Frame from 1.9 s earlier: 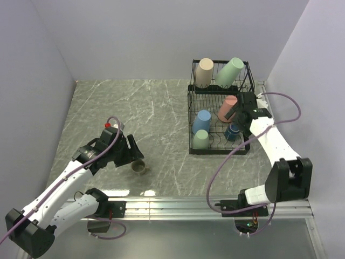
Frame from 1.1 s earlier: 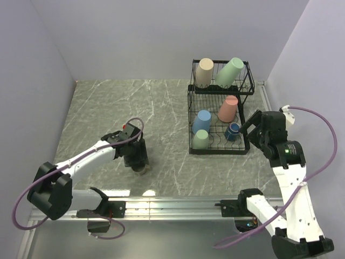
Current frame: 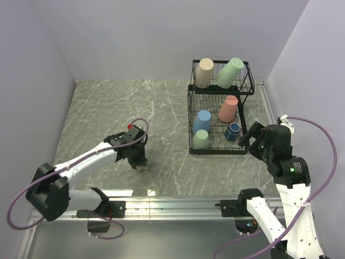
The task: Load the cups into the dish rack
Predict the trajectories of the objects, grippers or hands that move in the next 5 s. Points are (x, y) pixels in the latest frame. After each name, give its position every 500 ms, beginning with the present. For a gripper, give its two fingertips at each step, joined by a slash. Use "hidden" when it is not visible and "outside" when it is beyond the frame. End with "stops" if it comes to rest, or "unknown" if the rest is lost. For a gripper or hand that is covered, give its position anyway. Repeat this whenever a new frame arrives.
small beige mug: (139, 163) (153, 145) (165, 131) (165, 132) (164, 133) (164, 133) (164, 133) (163, 132) (163, 132) (163, 133) (166, 134)
robot's left gripper: (145, 164)/(145, 164) (163, 137)/(163, 137) (165, 132)/(165, 132) (165, 135)/(165, 135) (164, 134)/(164, 134) (164, 134)/(164, 135) (164, 134)/(164, 134) (163, 133)/(163, 134) (163, 133)/(163, 133) (163, 131)/(164, 132) (157, 130)/(163, 131)
robot's right gripper: (241, 139)/(259, 151) (213, 130)/(222, 136) (189, 126)/(190, 136) (172, 122)/(174, 135) (163, 122)/(165, 130) (164, 122)/(166, 132) (164, 119)/(165, 131) (163, 120)/(164, 132) (162, 122)/(164, 131) (163, 122)/(165, 131) (164, 128)/(166, 136)

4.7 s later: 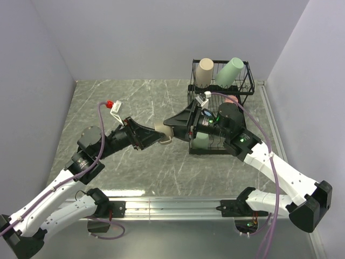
small beige mug: (164, 133) (168, 134) (179, 131) (209, 133) (222, 139) (224, 139) (223, 139) (221, 143) stops
robot's left gripper: (161, 131)/(164, 133) (154, 130)/(160, 131) (151, 133)/(159, 132) (139, 135)/(148, 134) (132, 143)/(140, 142) (129, 149)/(137, 147) (126, 149)/(134, 147) (125, 149)/(133, 147) (123, 151)/(131, 148) (123, 151)/(131, 148) (125, 147)/(135, 145)
robot's right gripper: (164, 123)/(166, 132) (169, 132)/(171, 140) (184, 125)/(186, 133) (211, 128)/(216, 137) (224, 136)/(231, 145) (225, 132)/(232, 142) (225, 134)/(232, 145) (221, 137)/(228, 147) (217, 137)/(225, 147) (218, 133)/(229, 146) (222, 120)/(235, 134)

